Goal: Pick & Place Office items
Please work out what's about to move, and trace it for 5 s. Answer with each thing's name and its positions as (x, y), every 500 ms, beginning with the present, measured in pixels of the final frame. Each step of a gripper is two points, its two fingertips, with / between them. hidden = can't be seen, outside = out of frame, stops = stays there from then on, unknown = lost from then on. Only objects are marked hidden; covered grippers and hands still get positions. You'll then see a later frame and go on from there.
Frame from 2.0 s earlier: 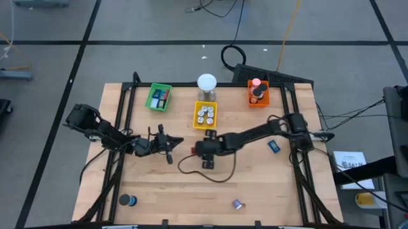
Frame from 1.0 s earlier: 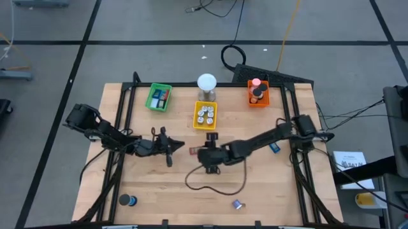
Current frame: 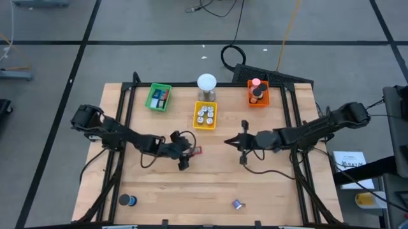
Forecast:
small red box: (196, 151) (196, 151) (196, 151) (195, 149) (186, 136) (166, 112) (156, 98) (154, 98) (155, 100) stops
robot's left gripper: (192, 145)/(195, 155) (192, 145)/(194, 155) (192, 147)/(194, 155) (192, 148)/(193, 154) (183, 136)/(186, 142) (158, 112)/(163, 116) (151, 100)/(156, 102) (149, 101)/(154, 103) (151, 101)/(157, 103) (148, 100)/(156, 103) (158, 113)/(161, 117)

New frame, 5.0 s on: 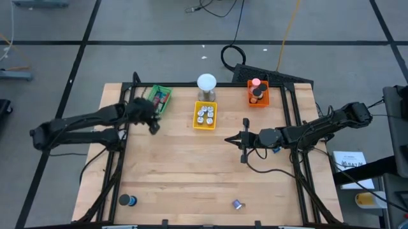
blue bottle with black cap: (128, 200) (128, 200) (128, 200) hidden (128, 200) (128, 200) (128, 201) (134, 197) (170, 173) (205, 145) (207, 144)
robot's left gripper: (158, 113)/(161, 117) (161, 149)/(161, 150) (151, 171)/(151, 172) (128, 188)/(131, 195) (118, 191)/(128, 203) (121, 191)/(129, 203) (121, 191)/(129, 203) (123, 193)/(127, 201) (170, 156)/(171, 166) (200, 137)/(200, 146) (204, 136)/(204, 145)

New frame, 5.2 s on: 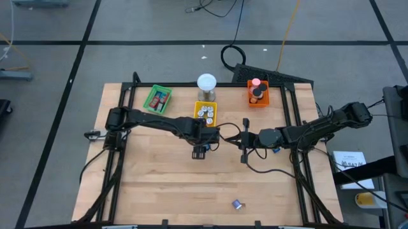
blue bottle with black cap: (205, 143) (205, 143) (205, 143) (205, 143) (205, 143) (205, 143) (205, 143) (212, 137) (244, 118) (257, 105) (265, 98)
robot's left gripper: (205, 135)/(204, 146) (196, 132)/(195, 141) (190, 137)/(190, 138) (184, 138)/(184, 138) (184, 134)/(184, 135) stops
robot's right gripper: (225, 139)/(225, 139) (225, 139)/(225, 139) (224, 139)/(224, 139) (211, 143)/(212, 138) (204, 144)/(209, 132) (201, 146)/(206, 134) (202, 145)/(205, 137) (211, 142)/(213, 134) (247, 118)/(251, 113) (264, 101)/(269, 99) (265, 96)/(270, 94)

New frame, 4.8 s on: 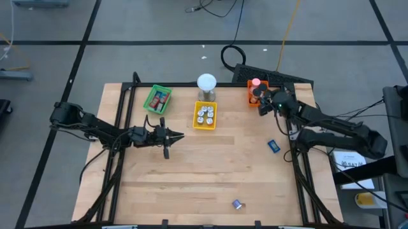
small blue box: (274, 146) (274, 146) (274, 146) (274, 146) (274, 146) (274, 146) (274, 146) hidden hidden hidden (191, 156)
robot's left gripper: (184, 134)/(184, 136) (184, 134)/(184, 136) (184, 134)/(184, 136) (184, 134)/(184, 136) (184, 134)/(185, 136) (183, 127)/(183, 127) (183, 126)/(183, 126) (183, 126)/(183, 127) (182, 125)/(183, 126) (181, 123)/(181, 123) (180, 123)/(181, 123)
robot's right gripper: (264, 97)/(270, 95) (263, 98)/(268, 96) (260, 100)/(267, 97) (260, 98)/(268, 94) (263, 99)/(268, 96) (262, 125)/(262, 124) (268, 142)/(272, 138) (269, 147)/(276, 140) (263, 148)/(267, 144) (219, 154)/(220, 149) (191, 157)/(190, 151)

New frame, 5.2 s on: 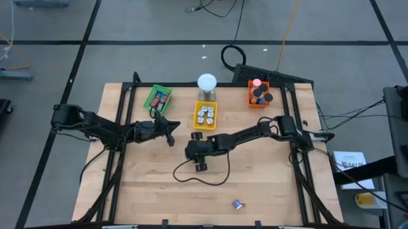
small blue box: (191, 156) (191, 156) (191, 156) (191, 156) (191, 156) (191, 156) hidden hidden hidden (161, 99) (161, 99)
robot's left gripper: (180, 122)/(181, 123) (182, 131)/(183, 131) (186, 145)/(186, 145) (187, 153)/(189, 159) (190, 151)/(195, 161) (188, 152)/(191, 158) (181, 139)/(184, 145) (156, 105)/(161, 109) (154, 96)/(159, 99) (159, 100)/(163, 103) (156, 98)/(162, 102)
robot's right gripper: (190, 157)/(189, 151) (195, 153)/(195, 145) (216, 138)/(217, 137) (223, 135)/(223, 135) stops

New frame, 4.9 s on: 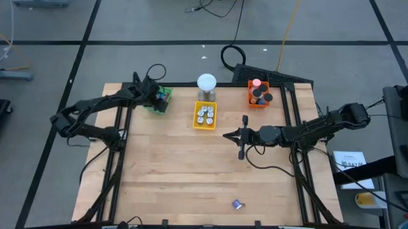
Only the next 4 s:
small bottle with purple cap: (238, 204) (238, 204) (238, 204) (238, 204) (234, 196) (231, 190) stops
robot's left gripper: (156, 98)/(163, 102) (171, 115)/(173, 119) (182, 142)/(182, 143) (182, 144)/(182, 144) stops
robot's right gripper: (223, 135)/(223, 135) (225, 146)/(225, 145) (240, 179)/(240, 179) (242, 215)/(242, 215) (234, 199)/(234, 199) (238, 188)/(238, 187) (236, 204)/(237, 195) (230, 201)/(234, 188) (226, 194)/(231, 184)

